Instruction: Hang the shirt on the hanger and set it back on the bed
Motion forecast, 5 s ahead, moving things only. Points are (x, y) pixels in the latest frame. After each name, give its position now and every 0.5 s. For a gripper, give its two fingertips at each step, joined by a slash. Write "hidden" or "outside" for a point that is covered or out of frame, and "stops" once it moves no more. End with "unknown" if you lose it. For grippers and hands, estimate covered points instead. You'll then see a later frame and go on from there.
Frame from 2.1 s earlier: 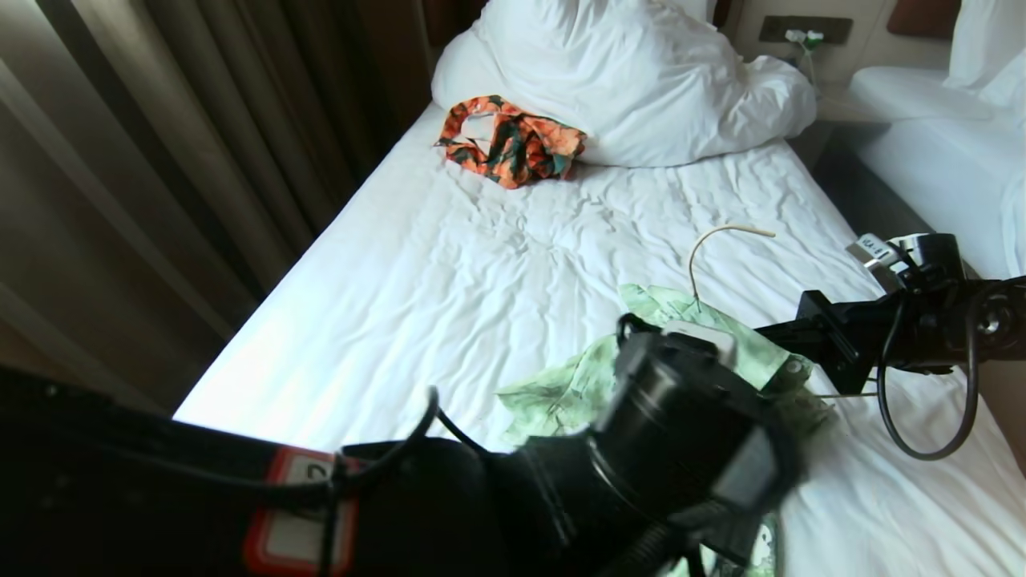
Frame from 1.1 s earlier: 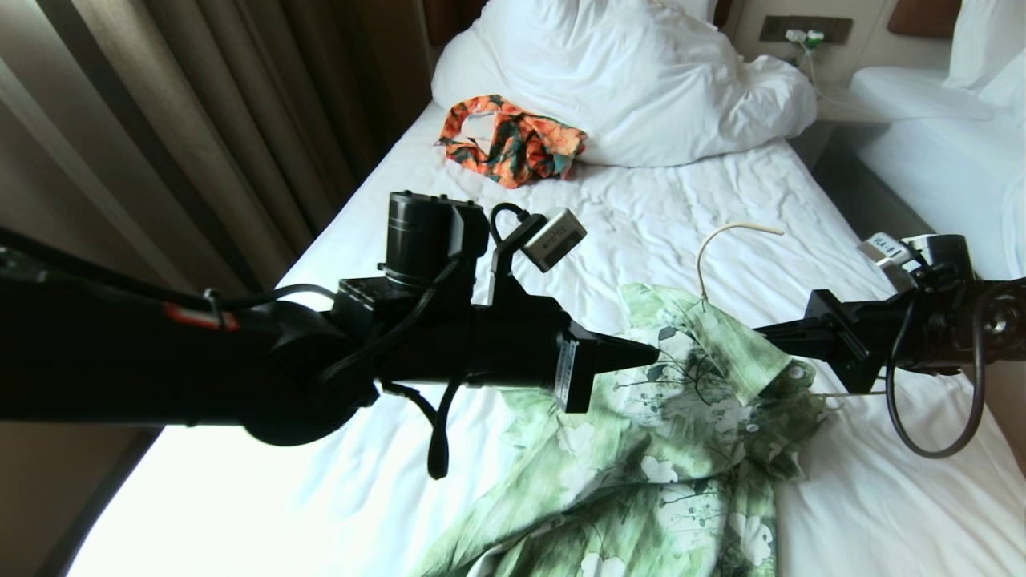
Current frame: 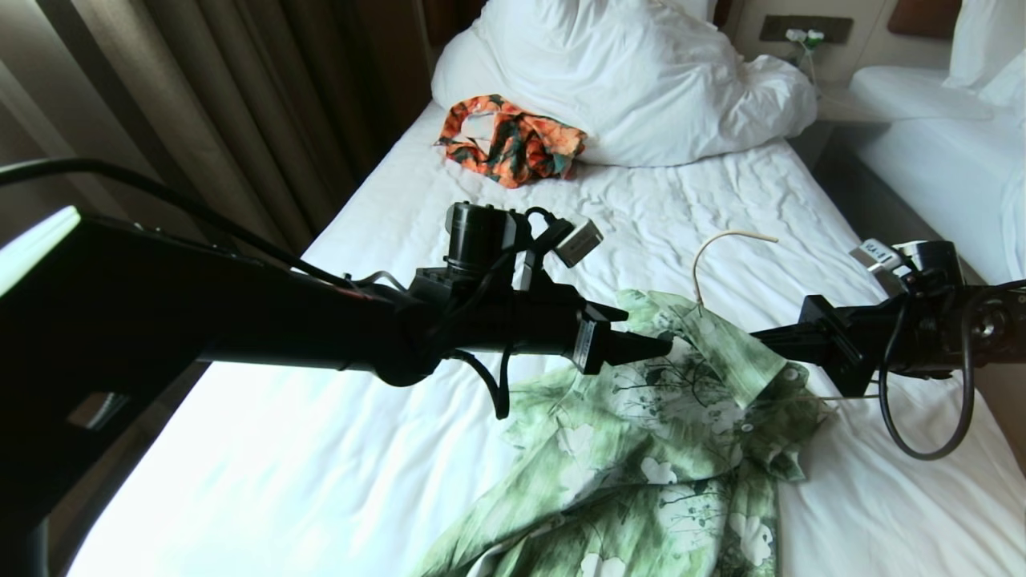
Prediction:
green floral shirt: (654, 463) (654, 465) (654, 466) (653, 466) (652, 468) (652, 470) (647, 471) (636, 471) (625, 471) (615, 474) (616, 489)
beige wire hanger: (709, 346) (708, 346) (706, 349) (701, 358) (702, 359) (704, 357) (691, 353) (672, 349) (663, 347) (656, 356) (660, 401)
robot's left gripper: (625, 316)/(668, 349) (657, 322)/(709, 363) (674, 339)/(730, 384) (702, 355)/(711, 363) (709, 362)/(713, 366) (710, 358)/(715, 362) (689, 381)/(694, 385) (662, 357)/(667, 361) (663, 365)/(669, 369) (650, 388)/(655, 393) (653, 429)/(659, 435)
robot's right gripper: (734, 341)/(733, 339) (734, 341)/(733, 338) (733, 342)/(732, 340) (733, 342)/(731, 339) (738, 338)/(737, 336) (750, 350)/(735, 322) (812, 333)/(778, 296) (796, 307)/(799, 288) (799, 264)/(811, 271) (796, 295)/(797, 296) (777, 300)/(778, 300)

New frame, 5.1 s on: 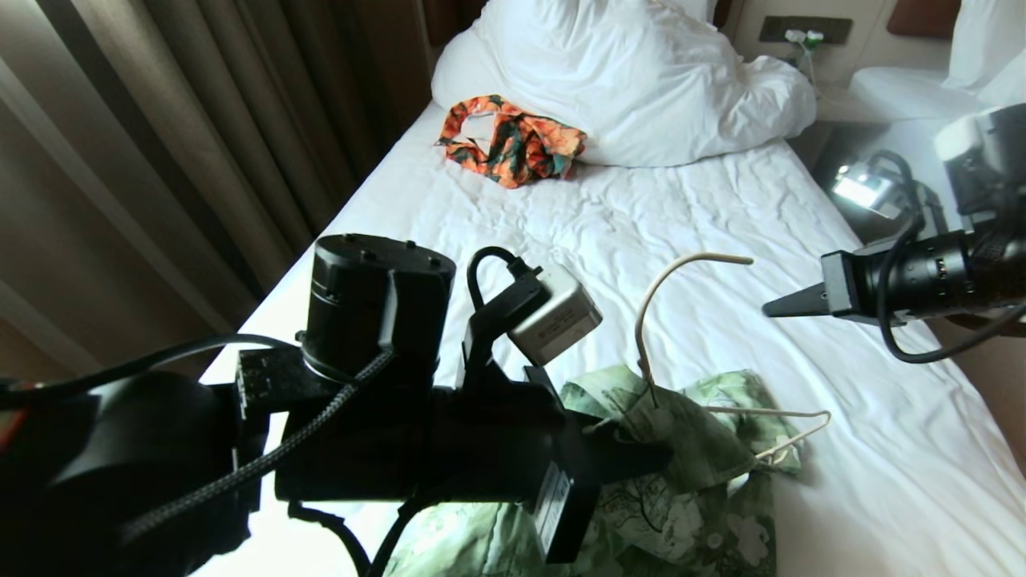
beige wire hanger: (662, 415) (659, 433) (641, 465) (627, 488) (628, 502) (630, 502) (630, 502) (631, 498) (631, 493) (630, 474) (624, 452)
robot's left gripper: (658, 446)/(663, 453) (661, 460)/(667, 467) (638, 481)/(644, 486) (632, 507)/(637, 513) (633, 523)/(637, 528) (636, 523)/(641, 528) (636, 522)/(641, 528) (635, 522)/(640, 528) (636, 520)/(641, 525) (639, 488)/(644, 494) (632, 479)/(637, 485)
robot's right gripper: (755, 305)/(756, 306) (692, 326)/(693, 326) (678, 332)/(679, 332) (655, 369)/(656, 369) (629, 411)/(655, 410) (619, 438)/(666, 430) (602, 456)/(658, 444) (609, 470)/(652, 456) (635, 462)/(637, 462) (653, 429)/(654, 429) (677, 391)/(679, 391)

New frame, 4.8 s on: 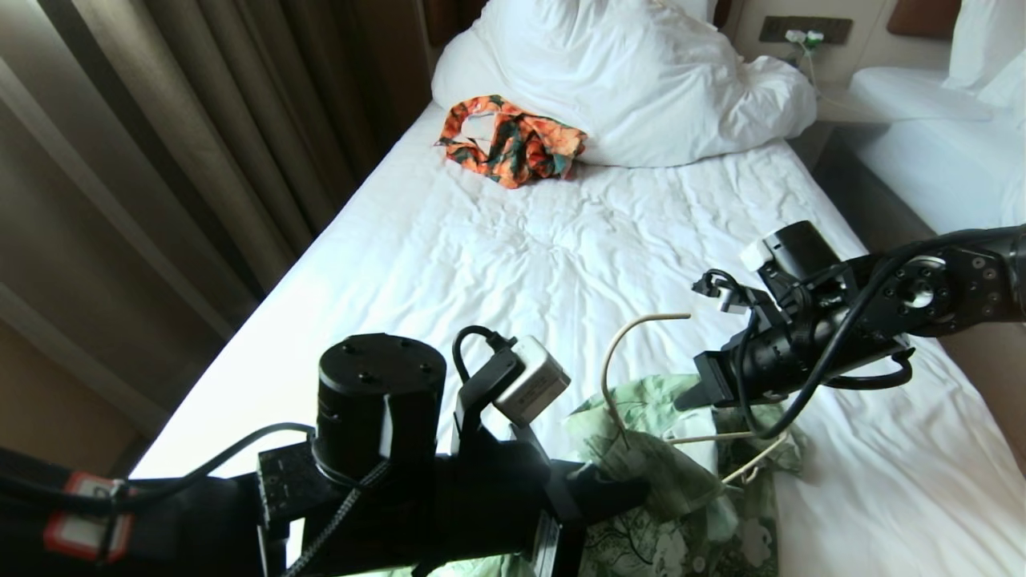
green floral shirt: (619, 502) (618, 492) (616, 483) (613, 475) (605, 468) (599, 462) (590, 454) (573, 447) (557, 440) (553, 432) (553, 430)
beige wire hanger: (628, 458) (618, 444) (606, 428) (590, 408) (584, 390) (584, 365) (574, 340) (563, 320) (551, 301) (543, 283) (542, 276)
robot's left gripper: (636, 480)/(641, 486) (623, 483)/(628, 489) (614, 459)/(619, 465) (598, 436)/(603, 442) (581, 414)/(585, 419) (590, 391)/(595, 396) (583, 358)/(588, 362) (564, 327)/(569, 330) (556, 313)/(561, 316) (549, 292)/(554, 295) (549, 284)/(554, 286)
robot's right gripper: (669, 404)/(671, 403) (685, 385)/(686, 385) (694, 363)/(696, 363) (714, 354)/(715, 355) (731, 356)/(733, 357) (729, 352)/(730, 353) (725, 344)/(727, 345) (718, 346)/(720, 347) (715, 335)/(717, 336) stops

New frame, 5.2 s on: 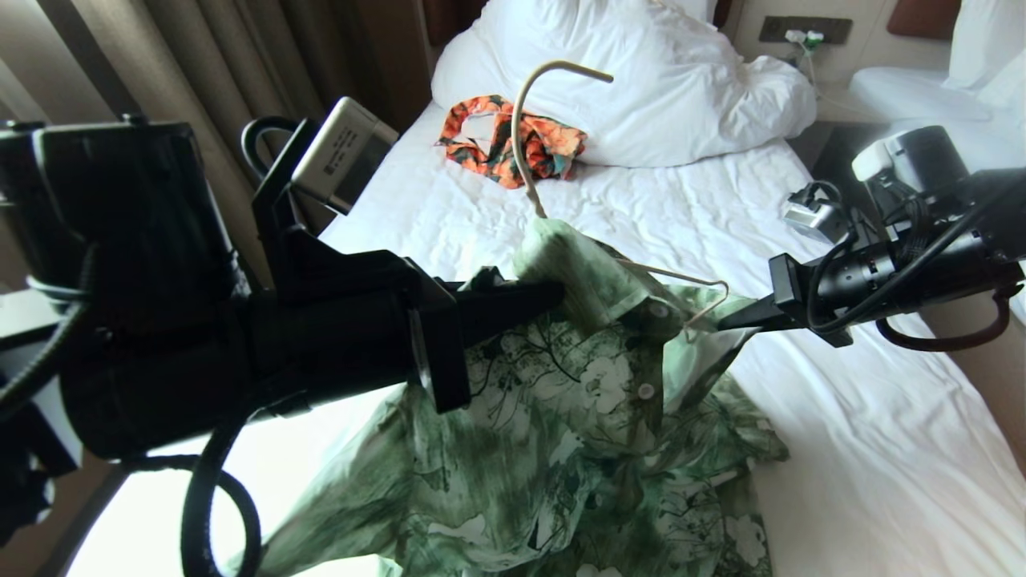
green floral shirt: (553, 430) (558, 427) (569, 426) (586, 432) (614, 442) (625, 448) (614, 438) (606, 433) (609, 433) (617, 430) (626, 426)
beige wire hanger: (542, 276) (549, 278) (561, 282) (581, 290) (607, 310) (616, 336) (598, 325) (590, 312) (597, 326) (610, 331) (624, 329)
robot's left gripper: (550, 289)/(555, 292) (555, 292)/(560, 295) (567, 302)/(572, 305) (590, 316)/(595, 319) (610, 343)/(616, 347) (610, 369)/(615, 372) (594, 359)/(599, 363) (588, 345)/(593, 349) (592, 363)/(598, 367) (600, 366)/(605, 370) (612, 368)/(617, 372)
robot's right gripper: (720, 322)/(721, 322) (723, 309)/(725, 310) (726, 294)/(727, 294) (715, 287)/(716, 288) (704, 280)/(706, 281) (716, 282)/(717, 283) (729, 282)/(730, 282) (727, 272)/(728, 272) (722, 264)/(724, 264) (718, 253)/(720, 253) (709, 234)/(710, 235)

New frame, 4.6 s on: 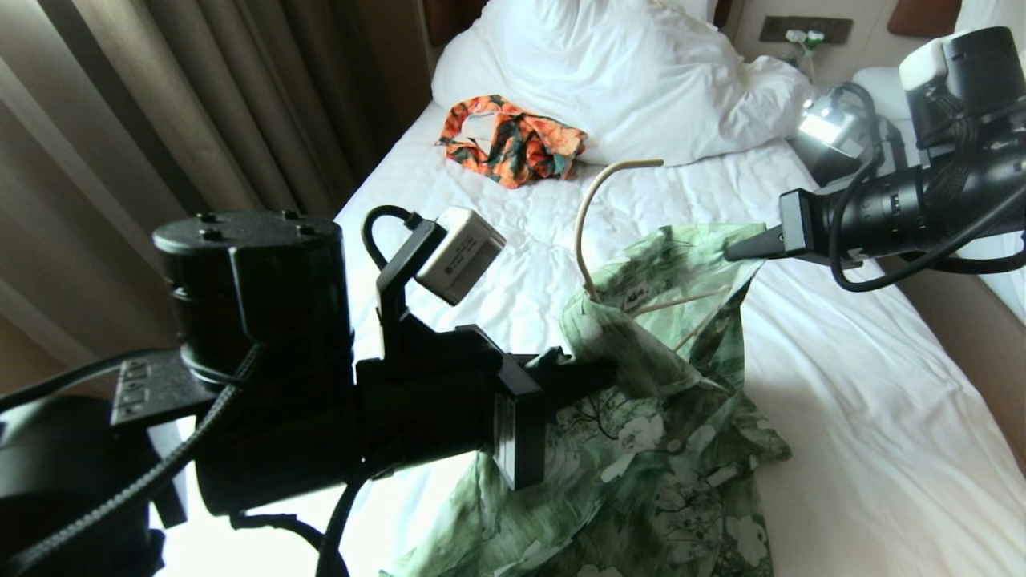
green floral shirt: (619, 430) (628, 425) (644, 414) (656, 402) (655, 395) (650, 390) (645, 383) (640, 376) stops
beige wire hanger: (612, 332) (627, 329) (660, 304) (672, 284) (669, 269) (664, 256) (659, 237) (652, 220) (649, 214) (650, 208) (655, 204)
robot's left gripper: (602, 366)/(607, 369) (618, 362)/(624, 365) (655, 328)/(660, 330) (675, 307)/(681, 309) (669, 295)/(674, 296) (658, 274)/(663, 275) (654, 255)/(659, 256) (651, 239)/(657, 240) (649, 233)/(654, 234) (651, 230)/(656, 231) (658, 226)/(664, 227)
robot's right gripper: (719, 248)/(720, 248) (706, 232)/(708, 233) (713, 217)/(715, 218) (717, 203)/(718, 204) (712, 210)/(713, 210) (709, 259)/(711, 259) (713, 297)/(714, 297) (713, 313)/(731, 301) (825, 360)/(815, 325) (862, 225)/(847, 219) (734, 134)/(734, 134)

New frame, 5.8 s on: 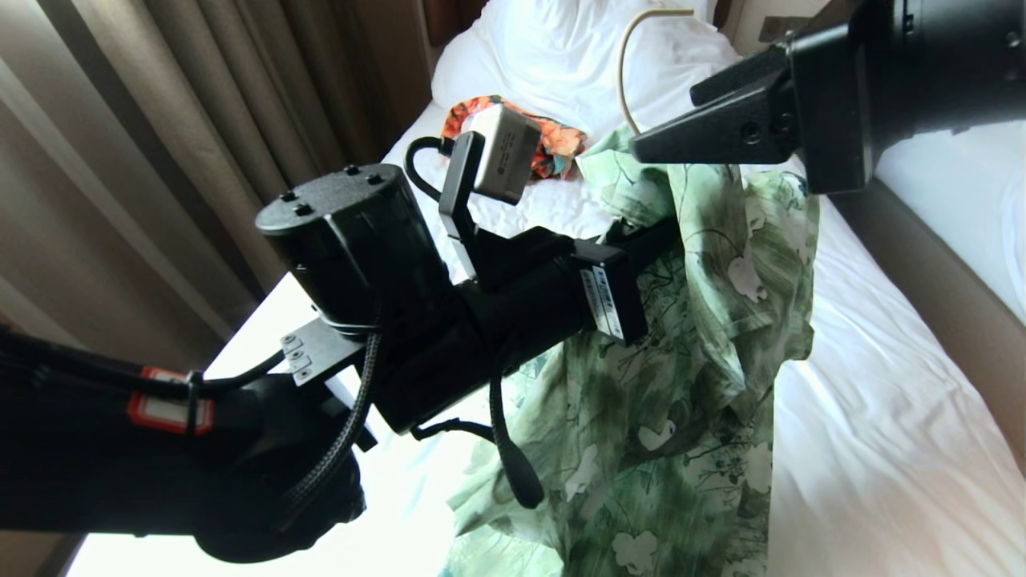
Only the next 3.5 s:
green floral shirt: (644, 365) (647, 362) (646, 361) (635, 364) (617, 371) (604, 373) (628, 363) (684, 353)
beige wire hanger: (664, 197) (664, 191) (661, 189) (653, 193) (645, 200) (654, 199) (694, 189) (749, 177)
robot's left gripper: (665, 225)/(671, 226) (665, 219)/(671, 219) (664, 219)/(670, 220) (654, 213)/(660, 213) (635, 232)/(641, 233) (597, 219)/(655, 230) (517, 179)/(584, 189) (482, 145)/(523, 145)
robot's right gripper: (619, 127)/(683, 77) (548, 149)/(637, 80) (553, 148)/(595, 114) (576, 132)/(580, 129) (578, 141)/(582, 138) (592, 130)/(596, 127) (650, 98)/(654, 95) (714, 71)/(718, 69)

